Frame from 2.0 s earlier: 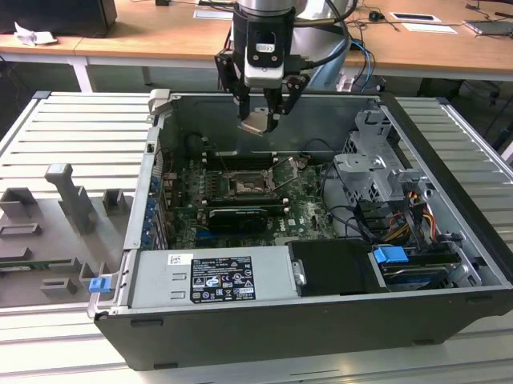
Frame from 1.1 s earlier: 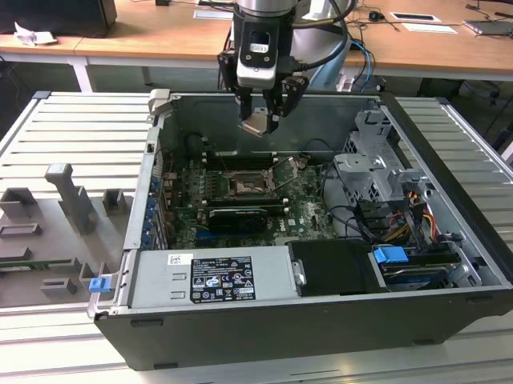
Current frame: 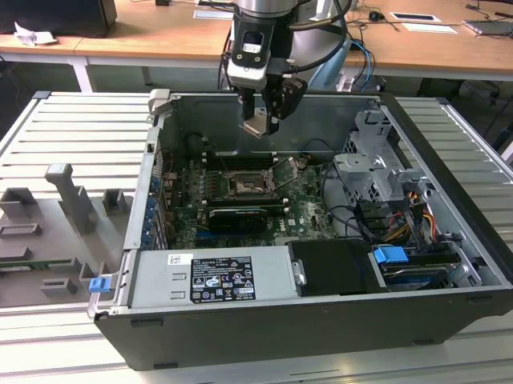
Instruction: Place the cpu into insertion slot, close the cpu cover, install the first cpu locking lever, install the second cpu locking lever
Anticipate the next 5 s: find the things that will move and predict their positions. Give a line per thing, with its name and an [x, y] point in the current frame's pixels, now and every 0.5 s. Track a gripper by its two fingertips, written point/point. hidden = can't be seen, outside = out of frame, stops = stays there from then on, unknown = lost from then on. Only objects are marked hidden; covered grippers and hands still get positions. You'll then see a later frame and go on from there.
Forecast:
gripper: [270, 137]/[250, 124] [270, 137]/[250, 124] [270, 139]/[252, 125] [269, 140]/[253, 126] [269, 141]/[254, 126] [269, 142]/[255, 127] [268, 143]/[257, 127] [267, 144]/[258, 127] [267, 145]/[259, 128] stops

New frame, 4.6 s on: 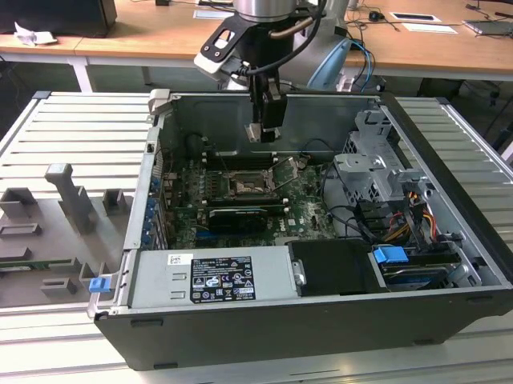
silver CPU chip: [263, 131] [262, 135] [262, 139] [262, 144] [262, 146] [261, 150] [261, 154] [260, 158] [260, 160] stops
gripper: [266, 146]/[259, 129] [266, 149]/[259, 132] [264, 154]/[259, 137] [264, 159]/[259, 142] [263, 161]/[259, 144] [263, 164]/[259, 147] [262, 168]/[259, 151] [261, 172]/[259, 155] stops

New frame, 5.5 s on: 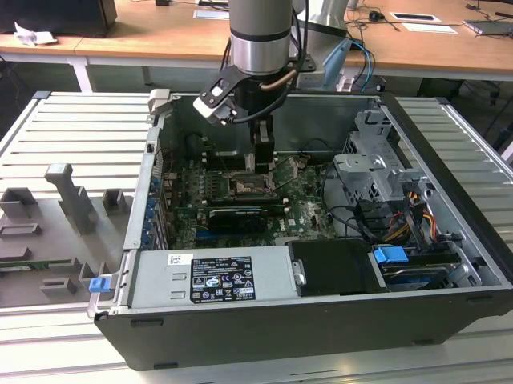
silver CPU chip: [260, 162] [260, 164] [260, 165] [260, 166] [259, 166] [259, 167] [259, 168] [258, 170] [257, 172] stops
gripper: [261, 176]/[258, 159] [261, 177]/[258, 160] [261, 178]/[258, 161] [261, 179]/[258, 162] [260, 180]/[258, 163] [260, 181]/[258, 164] [260, 182]/[258, 165] [260, 184]/[258, 167] [259, 187]/[257, 170] stops

